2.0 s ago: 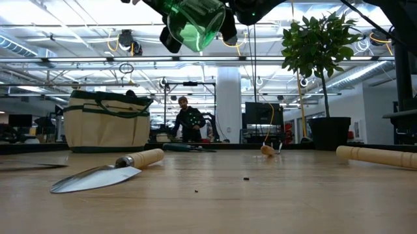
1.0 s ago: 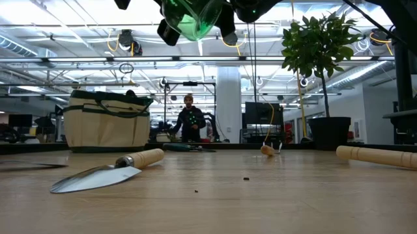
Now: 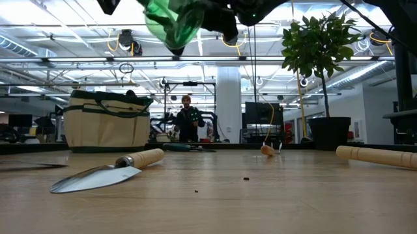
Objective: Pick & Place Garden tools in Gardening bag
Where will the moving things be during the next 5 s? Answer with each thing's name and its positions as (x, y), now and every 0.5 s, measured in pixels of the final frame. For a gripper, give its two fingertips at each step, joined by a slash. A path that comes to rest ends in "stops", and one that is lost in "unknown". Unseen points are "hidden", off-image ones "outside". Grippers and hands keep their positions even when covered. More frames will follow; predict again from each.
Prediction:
green spray bottle: (171, 14) (159, 26) (146, 37) (132, 41) (117, 40) (104, 44) (100, 65) (97, 78) (96, 88) (95, 99) (95, 110)
robot's left gripper: outside outside (126, 12)/(127, 8) (122, 18)/(124, 16) (107, 5)/(109, 3) (98, 24)/(100, 23) (102, 45)/(104, 45) (104, 58)/(106, 57) (105, 69)/(107, 69) (100, 77)/(105, 77) (105, 46)/(113, 43)
robot's right gripper: outside/(145, 9) (160, 3)/(155, 29) (170, 23)/(166, 44) (181, 31)/(177, 50) (182, 30)/(177, 49) (180, 32)/(177, 51) (180, 32)/(177, 51) (181, 32)/(177, 51) (181, 32)/(177, 51) (181, 32)/(177, 51) (178, 64)/(179, 78)

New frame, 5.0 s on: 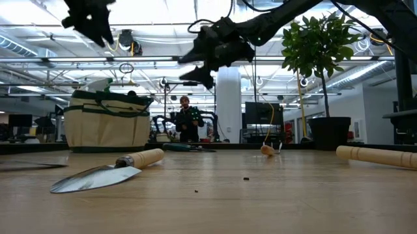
small wooden-handled rake: (270, 150) (270, 150) (270, 150) (270, 150) (270, 150) (270, 150) (266, 146) (242, 123) (218, 100) (199, 62) (185, 28)
robot's left gripper: (105, 46)/(113, 43) (105, 28)/(112, 21) (107, 28)/(113, 19) (107, 28)/(113, 20) (107, 28)/(113, 20) (107, 28)/(113, 20) (107, 28)/(113, 20) (107, 28)/(113, 20) (108, 28)/(114, 20) (130, 29)/(134, 21) (168, 15)/(171, 4)
robot's right gripper: (178, 64)/(179, 78) (182, 88)/(187, 95) (236, 116)/(239, 122) (262, 115)/(253, 122) (286, 144)/(268, 146) (288, 153)/(268, 154) (282, 164)/(268, 163) (273, 163)/(269, 163) (228, 117)/(225, 115) (188, 57)/(188, 58) (181, 32)/(181, 35)

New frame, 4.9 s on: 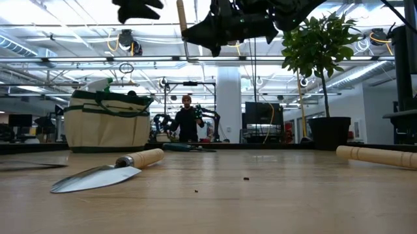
small wooden-handled rake: (184, 29) (185, 25) (184, 25) (183, 26) (183, 27) (164, 33) (141, 41) (113, 51) (107, 61) (106, 67) (107, 66)
robot's left gripper: (161, 17)/(164, 7) (184, 16)/(186, 4) (185, 17)/(187, 6) (188, 7)/(188, 3) (187, 8)/(188, 4) (177, 19)/(178, 16) (150, 31)/(152, 29) (121, 37)/(124, 37) (107, 42)/(111, 41) (109, 57)/(113, 56) (109, 59)/(113, 58)
robot's right gripper: (182, 34)/(182, 37) (180, 29)/(180, 31) (179, 27)/(179, 30) (177, 24)/(178, 27) (177, 25)/(178, 29) (179, 28)/(180, 35) (185, 44)/(187, 52) (186, 46)/(187, 54) (186, 46)/(188, 55) (186, 48)/(188, 56) (187, 51)/(190, 59)

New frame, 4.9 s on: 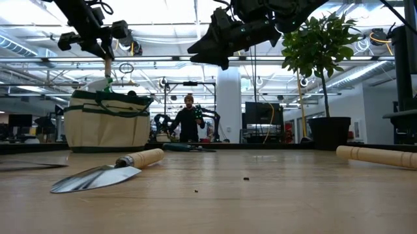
small wooden-handled rake: (108, 67) (103, 61) (105, 70) (106, 79) (107, 89) (113, 102) (115, 104) (115, 104) (113, 106) (111, 108) hidden
robot's left gripper: (109, 59)/(113, 58) (104, 56)/(109, 55) (105, 64)/(109, 63) (110, 70)/(114, 70) (113, 78)/(117, 77) (110, 78)/(119, 78) (107, 78)/(122, 78) (115, 74)/(129, 74) (122, 85)/(129, 85) (116, 90)/(121, 90) (117, 95)/(122, 95)

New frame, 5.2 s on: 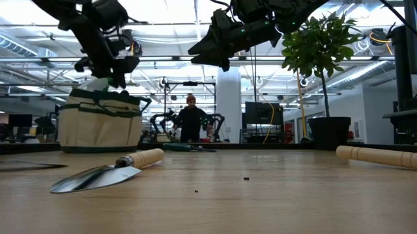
robot's left gripper: (119, 86)/(125, 86) (114, 59)/(122, 56) (125, 36)/(129, 27) (127, 28)/(130, 16) (128, 23)/(131, 11) (132, 27)/(135, 15) stops
robot's right gripper: (188, 53)/(190, 61) (187, 61)/(191, 69) (191, 88)/(194, 93) (194, 94)/(198, 98) (191, 105)/(196, 109) (183, 111)/(190, 115) (170, 123)/(178, 126) (169, 125)/(177, 131) (182, 106)/(189, 110) (187, 114)/(193, 116) (185, 133)/(192, 134)

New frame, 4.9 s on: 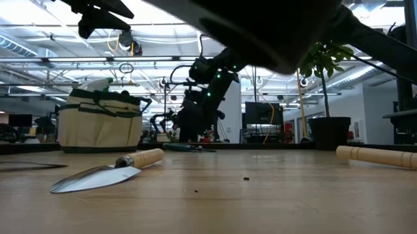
robot's left gripper: (132, 28)/(134, 17) (131, 28)/(134, 17) (131, 28)/(134, 18) (131, 29)/(134, 18) (131, 30)/(134, 19) (129, 33)/(133, 23) (134, 38)/(138, 28) stops
robot's right gripper: (188, 132)/(195, 133) (189, 144)/(195, 145) (183, 143)/(189, 144) (177, 139)/(182, 140) (184, 139)/(189, 142) (180, 131)/(184, 133) (170, 117)/(172, 123) (160, 111)/(166, 120) (162, 119)/(170, 128) (161, 116)/(169, 126) (163, 110)/(169, 121)

